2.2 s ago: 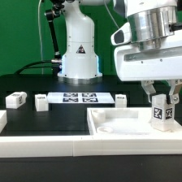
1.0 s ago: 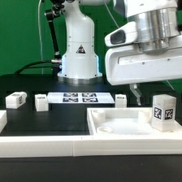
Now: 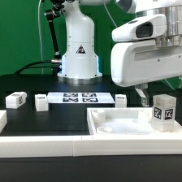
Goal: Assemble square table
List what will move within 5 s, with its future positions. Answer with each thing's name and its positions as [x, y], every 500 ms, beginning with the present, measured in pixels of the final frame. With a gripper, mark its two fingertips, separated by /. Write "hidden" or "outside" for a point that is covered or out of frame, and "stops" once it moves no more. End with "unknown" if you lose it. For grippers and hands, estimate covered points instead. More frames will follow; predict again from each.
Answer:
gripper: [151, 105]/[179, 98] [157, 103]/[172, 100] [155, 103]/[171, 102] [156, 103]/[171, 103] [158, 102]/[170, 103] [161, 102]/[170, 104] [157, 101]/[177, 104] [152, 103]/outside [152, 101]/outside [150, 104]/[180, 99] [151, 106]/[176, 101]

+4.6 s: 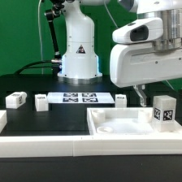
gripper: [149, 105]/[180, 99] [154, 105]/[173, 101] [156, 104]/[170, 102] [156, 103]/[172, 103] [159, 103]/[173, 103] [163, 102]/[173, 104] [165, 102]/[173, 105] [169, 102]/[172, 105] [161, 100]/[177, 106] [154, 101]/outside [148, 102]/outside

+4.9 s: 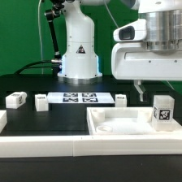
white table leg: [163, 113] [163, 113] [163, 113] [161, 113] [153, 113] [152, 113] stops
white square tabletop: [128, 122] [128, 122] [128, 122] [127, 122] [122, 121] stops
gripper: [149, 101]/outside [146, 104]/[180, 101] [152, 104]/[173, 101] [154, 103]/[170, 102] [148, 103]/[163, 104] [143, 101]/[163, 103] [130, 86]/[163, 86] [128, 87]/[160, 87] [123, 85]/[154, 83] [122, 86]/[152, 84] [116, 88]/[144, 87]

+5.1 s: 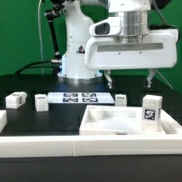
gripper: [116, 88]/[144, 87] [113, 90]/[139, 89] [113, 91]/[138, 90] [111, 91]/[135, 90] [110, 90]/[134, 89] [110, 89]/[133, 89] [112, 92]/[135, 92] [110, 98]/[134, 97] [110, 102]/[134, 101] [112, 104]/[131, 104] [115, 104]/[126, 104]

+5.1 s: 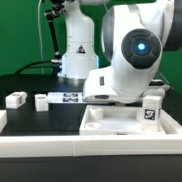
white table leg: [120, 101] [117, 85] [115, 77] [115, 73] [114, 71] [110, 71] [105, 75] [101, 80] [101, 82] [101, 83] [97, 89]
gripper: [115, 104]/[125, 104] [110, 82]/[121, 82] [110, 81]/[121, 81] [108, 66]/[121, 65] [107, 67]/[120, 66] [104, 61]/[117, 60] [96, 66]/[110, 66] [96, 67]/[110, 67] [94, 70]/[110, 70] [93, 70]/[109, 71] [89, 76]/[105, 76]

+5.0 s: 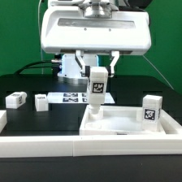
white square tabletop: [121, 121] [121, 121] [121, 121] [121, 121] [120, 121] [118, 122] stops
white table leg: [97, 89] [95, 95] [95, 101] [98, 106] [99, 108] [101, 109] [101, 109] [101, 109] [101, 109] [101, 109] [99, 109]
gripper: [89, 76]/[105, 76] [86, 80]/[101, 81] [87, 89]/[102, 89] [90, 95]/[105, 95] [91, 97]/[106, 98] [90, 98]/[108, 99] [82, 98]/[115, 100] [80, 91]/[115, 93] [84, 94]/[118, 94] [86, 98]/[119, 94] [85, 100]/[114, 96]

